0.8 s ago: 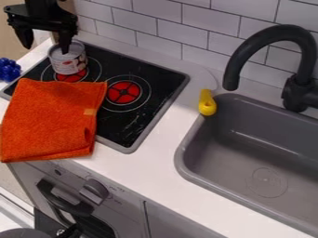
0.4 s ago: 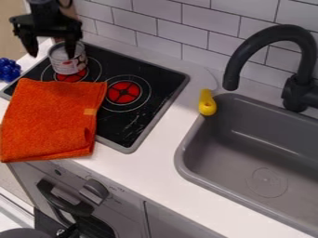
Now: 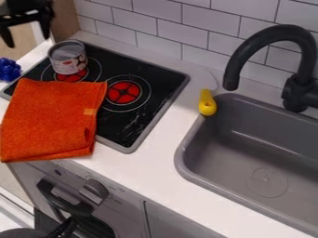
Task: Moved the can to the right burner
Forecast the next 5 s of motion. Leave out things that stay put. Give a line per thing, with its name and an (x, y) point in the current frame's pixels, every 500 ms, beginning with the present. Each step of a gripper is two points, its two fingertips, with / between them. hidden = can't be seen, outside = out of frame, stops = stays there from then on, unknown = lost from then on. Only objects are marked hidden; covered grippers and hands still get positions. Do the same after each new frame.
small tin can: (68, 58) (68, 58) (68, 58) (69, 58) (74, 58) (80, 59) (99, 64) (117, 63) (124, 65) (131, 68) (139, 70)
black robot gripper: (11, 47)/(47, 38) (11, 45)/(41, 32) (26, 50)/(51, 35) (41, 55)/(63, 41) (47, 61)/(67, 45) (56, 67)/(74, 50) (75, 75)/(91, 57) (91, 77)/(105, 58) (81, 67)/(100, 50) (70, 56)/(95, 43) (60, 46)/(90, 35)

